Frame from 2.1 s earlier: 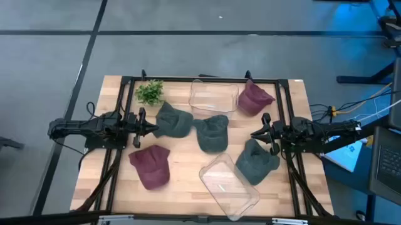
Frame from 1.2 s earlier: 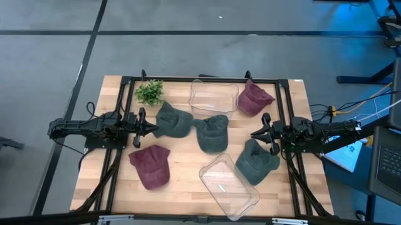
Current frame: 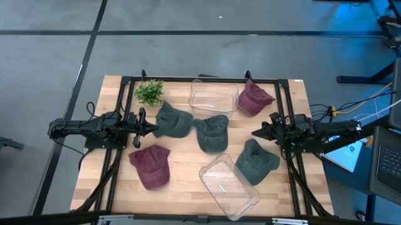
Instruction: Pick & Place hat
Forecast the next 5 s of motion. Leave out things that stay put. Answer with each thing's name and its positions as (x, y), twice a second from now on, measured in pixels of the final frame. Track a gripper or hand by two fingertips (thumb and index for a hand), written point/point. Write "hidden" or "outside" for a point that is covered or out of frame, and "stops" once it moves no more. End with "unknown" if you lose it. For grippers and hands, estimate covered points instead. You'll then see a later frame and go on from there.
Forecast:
robot's right gripper: (252, 134)/(252, 133) (260, 126)/(259, 125) (258, 118)/(258, 117) (252, 115)/(252, 114) (248, 120)/(248, 118) (246, 125)/(245, 123) (242, 120)/(242, 118) (246, 104)/(246, 102) (254, 90)/(255, 89) (261, 84)/(263, 84) (256, 85)/(262, 83)

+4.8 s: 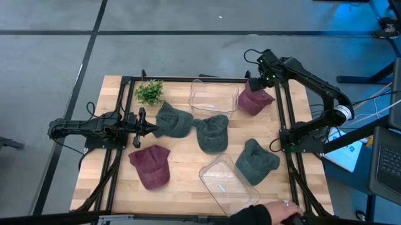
human hand: (286, 224)/(303, 215) (279, 216)/(292, 200) (277, 210)/(288, 192) (276, 203)/(288, 187) (276, 198)/(289, 183) (277, 196)/(289, 182) (278, 194)/(289, 181) (278, 193)/(289, 179) (284, 199)/(296, 182) (292, 207)/(304, 189) (301, 218)/(315, 198)
robot's right gripper: (260, 86)/(263, 85) (255, 84)/(263, 80) (260, 89)/(267, 85) (260, 90)/(267, 86) (260, 90)/(267, 87) (257, 92)/(264, 91) (258, 95)/(262, 93) (259, 92)/(261, 92) (261, 88)/(262, 88) (262, 86)/(263, 85) (263, 82)/(264, 82)

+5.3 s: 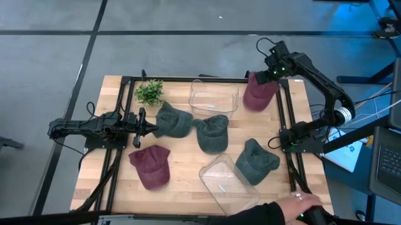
maroon cap: (259, 92) (257, 78) (245, 69) (234, 69) (226, 72) (217, 80) (213, 88) (211, 92) (212, 94) (213, 95) (214, 96)
human hand: (306, 224)/(322, 203) (321, 224)/(338, 223) outside outside outside outside outside outside outside outside (263, 217)/(257, 206)
robot's right gripper: (264, 78)/(265, 78) (260, 67)/(261, 66) (252, 57)/(253, 57) (245, 57)/(245, 56) (235, 60)/(236, 59) (225, 69)/(226, 68) (217, 76)/(218, 75) (214, 80)/(214, 80) (213, 86)/(213, 85) (214, 86)/(214, 85) (215, 84)/(217, 82)

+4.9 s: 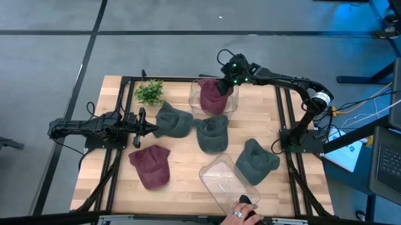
human hand: (263, 217)/(257, 206) (264, 217)/(258, 206) (265, 218)/(258, 207) (261, 224)/(265, 216) outside outside outside outside outside outside outside
robot's right gripper: (216, 84)/(217, 82) (214, 84)/(218, 80) (214, 82)/(218, 77) (215, 78)/(219, 71) (215, 80)/(219, 73) (213, 97)/(214, 88) (216, 122)/(215, 113) (225, 154)/(221, 144) (240, 174)/(236, 164) (257, 180)/(255, 170) (271, 176)/(271, 165)

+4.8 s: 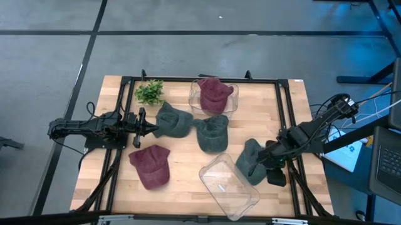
robot's right gripper: (267, 178)/(267, 168) (271, 166)/(273, 156) (270, 160)/(273, 150) (265, 160)/(269, 151) (261, 153)/(266, 145) (262, 150)/(268, 143) (262, 155)/(268, 149) (263, 155)/(266, 152) (262, 155)/(263, 154) stops

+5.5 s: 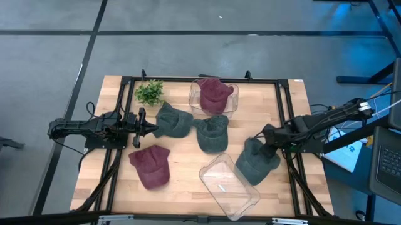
dark green cap: (257, 161) (255, 159) (253, 157) (253, 146) (252, 139) (249, 137) (247, 139) (244, 144) (242, 152) (241, 159) (241, 162)
robot's right gripper: (265, 149)/(266, 148) (262, 147)/(263, 146) (260, 145)/(261, 143) (260, 140)/(260, 139) (260, 135)/(261, 133) (259, 132)/(259, 130) (255, 132)/(255, 130) (253, 138)/(253, 137) (251, 149)/(251, 147) (252, 156)/(253, 154) (249, 165)/(250, 163)

